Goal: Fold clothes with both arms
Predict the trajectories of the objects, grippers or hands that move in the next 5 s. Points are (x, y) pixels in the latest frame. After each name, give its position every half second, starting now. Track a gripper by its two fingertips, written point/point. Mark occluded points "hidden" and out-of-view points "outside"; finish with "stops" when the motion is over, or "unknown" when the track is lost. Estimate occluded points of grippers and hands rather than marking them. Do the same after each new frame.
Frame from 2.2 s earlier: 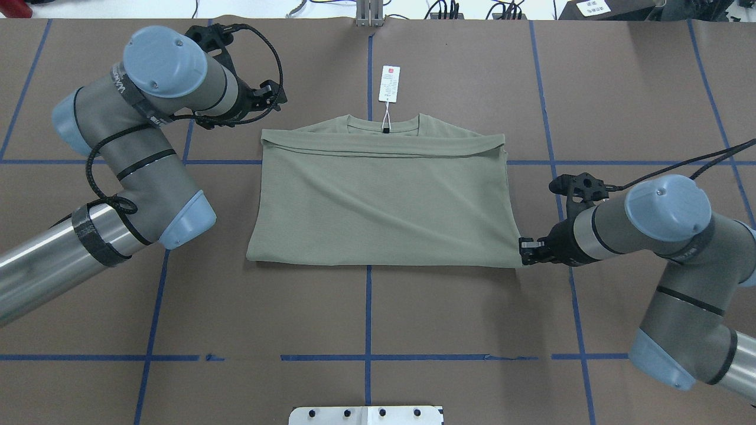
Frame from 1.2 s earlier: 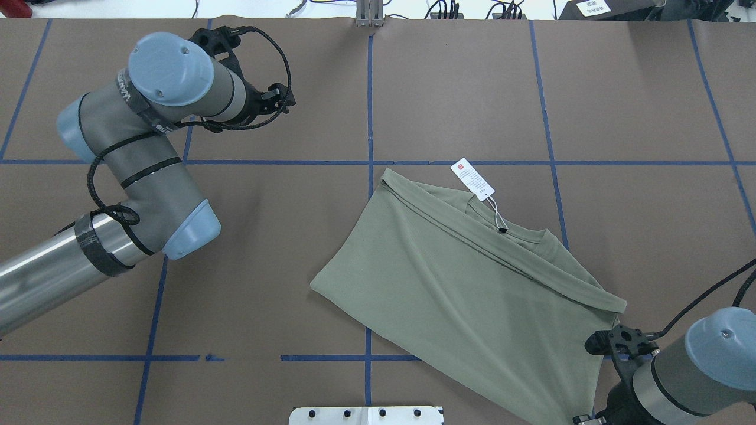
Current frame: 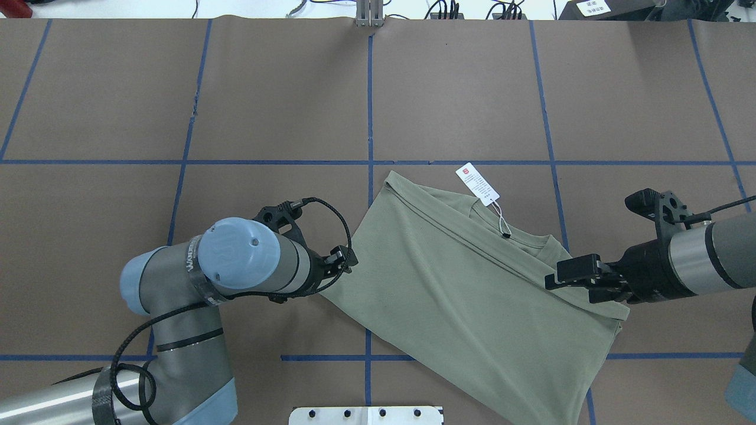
olive green t-shirt: (477, 294) (477, 294) (477, 294) (477, 289) (432, 273) (407, 248) (378, 211) (374, 196) stops
robot's left gripper: (307, 286)/(347, 266) (308, 297)/(347, 277) (323, 286)/(332, 281) (320, 264)/(321, 263) (291, 200)/(292, 199) (286, 138)/(287, 138) (303, 90)/(304, 90) (319, 67)/(320, 67) (295, 56)/(323, 54) (250, 74)/(289, 73) (214, 88)/(255, 89)
robot's right gripper: (548, 286)/(589, 298) (539, 267)/(579, 280) (540, 266)/(580, 279) (540, 266)/(580, 279) (540, 266)/(580, 279) (534, 260)/(573, 274) (531, 259)/(571, 272) (531, 256)/(571, 269) (519, 247)/(558, 259) (475, 240)/(520, 247) (416, 255)/(463, 252)

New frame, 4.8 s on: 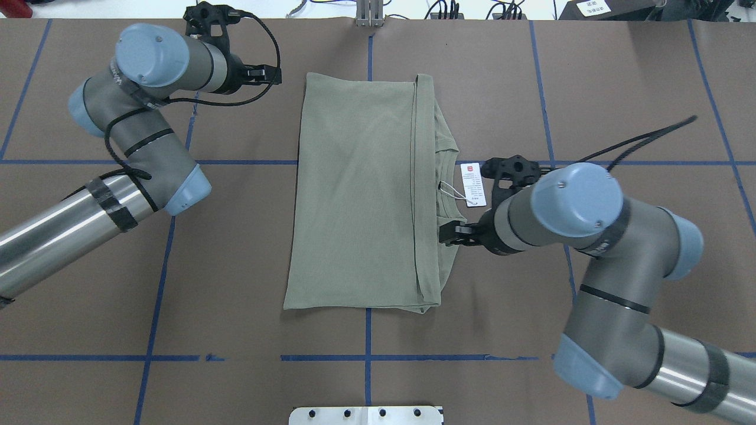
robot's left gripper: (228, 83)/(268, 83) (208, 92)/(249, 93) (209, 95)/(250, 95) (210, 95)/(251, 96) (214, 99)/(255, 100) stops
robot's right gripper: (436, 244)/(483, 245) (405, 274)/(450, 267) (412, 286)/(455, 274) (425, 283)/(468, 270) (460, 271)/(502, 254) (470, 253)/(514, 237) (418, 225)/(460, 211) (414, 233)/(455, 218) (424, 240)/(464, 226) stops

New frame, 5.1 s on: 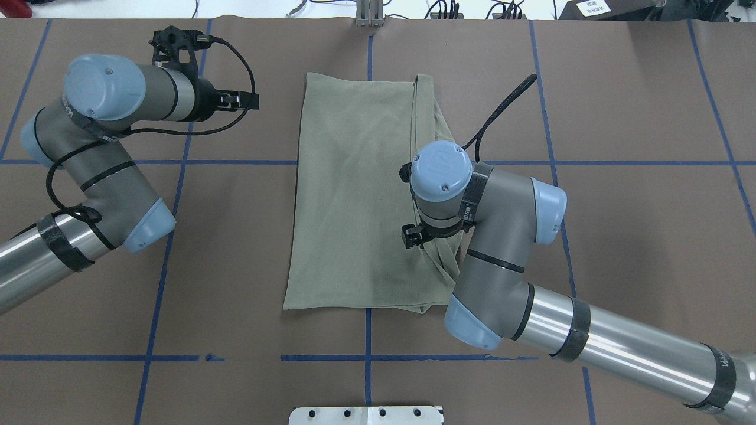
robot's right gripper: (424, 244)/(464, 230) (422, 257)/(463, 242) (427, 254)/(467, 239) (434, 250)/(475, 236) (454, 241)/(495, 227) (469, 237)/(510, 223) (457, 220)/(499, 205) (417, 197)/(458, 182) (424, 185)/(463, 170) (429, 179)/(467, 165) (437, 173)/(474, 158)

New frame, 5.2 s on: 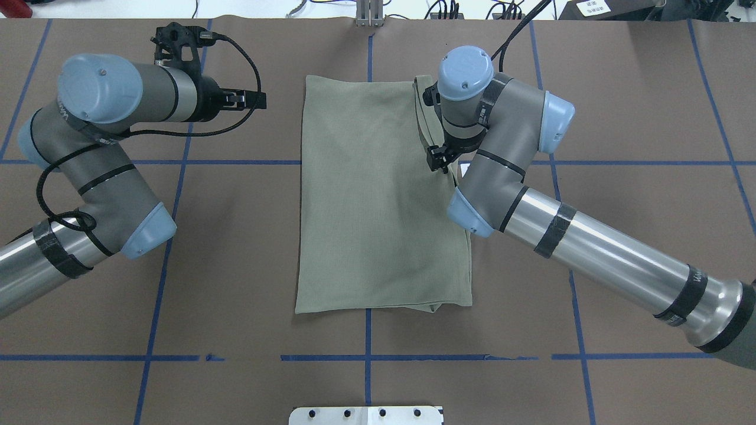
robot's left gripper: (224, 100)/(265, 102) (224, 100)/(265, 102) (223, 100)/(264, 101) (222, 100)/(263, 101) (220, 104)/(261, 105) (221, 103)/(261, 105) (221, 103)/(262, 104) (222, 117)/(263, 117) (205, 172)/(246, 159) (262, 263)/(301, 240) (291, 316)/(329, 295)
robot's right gripper: (447, 169)/(485, 153) (472, 161)/(509, 144) (448, 139)/(486, 123) (428, 124)/(464, 108) (425, 120)/(460, 104) (437, 113)/(473, 97) (449, 107)/(485, 92) (436, 96)/(474, 81) (445, 113)/(488, 99) (473, 151)/(518, 140) (482, 170)/(528, 161)

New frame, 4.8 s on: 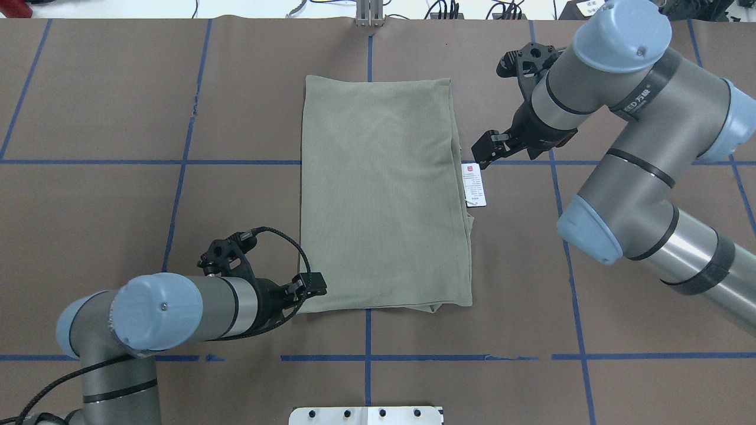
robot's left gripper: (283, 307)/(322, 285) (296, 315)/(335, 294) (291, 315)/(330, 293) (292, 312)/(329, 293) (295, 309)/(326, 292) (296, 305)/(322, 292) (305, 301)/(315, 296) (314, 301)/(315, 300) (317, 303)/(318, 302) stops
robot's right gripper: (483, 164)/(528, 154) (479, 174)/(525, 165) (478, 176)/(524, 166) (479, 177)/(524, 167) (479, 177)/(524, 168) (479, 177)/(525, 168) (479, 178)/(525, 169) (480, 181)/(525, 172) (455, 212)/(502, 215) (433, 267)/(478, 284) (422, 294)/(465, 314)

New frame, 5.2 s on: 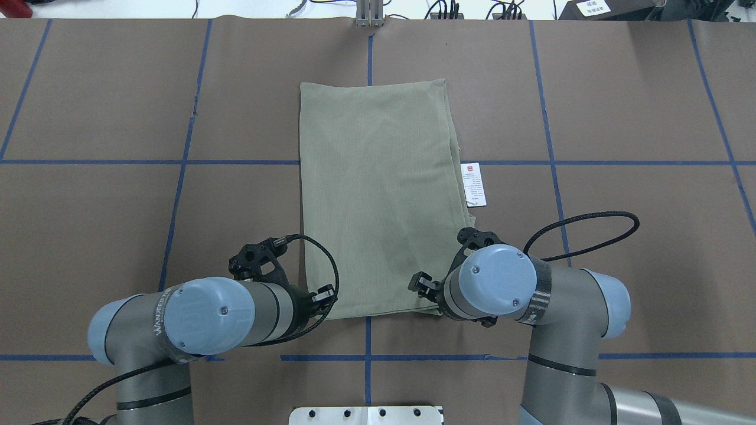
olive green t-shirt: (384, 202) (384, 202) (384, 202) (384, 202) (384, 202) (384, 203) (384, 205) (385, 207) (382, 212) (373, 253) (373, 283)
robot's left gripper: (321, 307)/(322, 306) (321, 307)/(322, 306) (321, 307)/(322, 306) (321, 307)/(323, 306) (321, 307)/(323, 306) (322, 308)/(323, 307) (321, 308)/(323, 307) (322, 308)/(323, 307) (315, 310)/(317, 309) (294, 357)/(296, 357) (301, 371)/(302, 370)
robot's right gripper: (424, 294)/(466, 315) (428, 293)/(470, 313) (430, 292)/(471, 312) (432, 294)/(472, 316) (432, 296)/(471, 320) (434, 299)/(466, 319) (438, 304)/(453, 313) (437, 302)/(438, 303) (426, 306)/(427, 306) (417, 358)/(418, 358) (419, 359)/(420, 360)

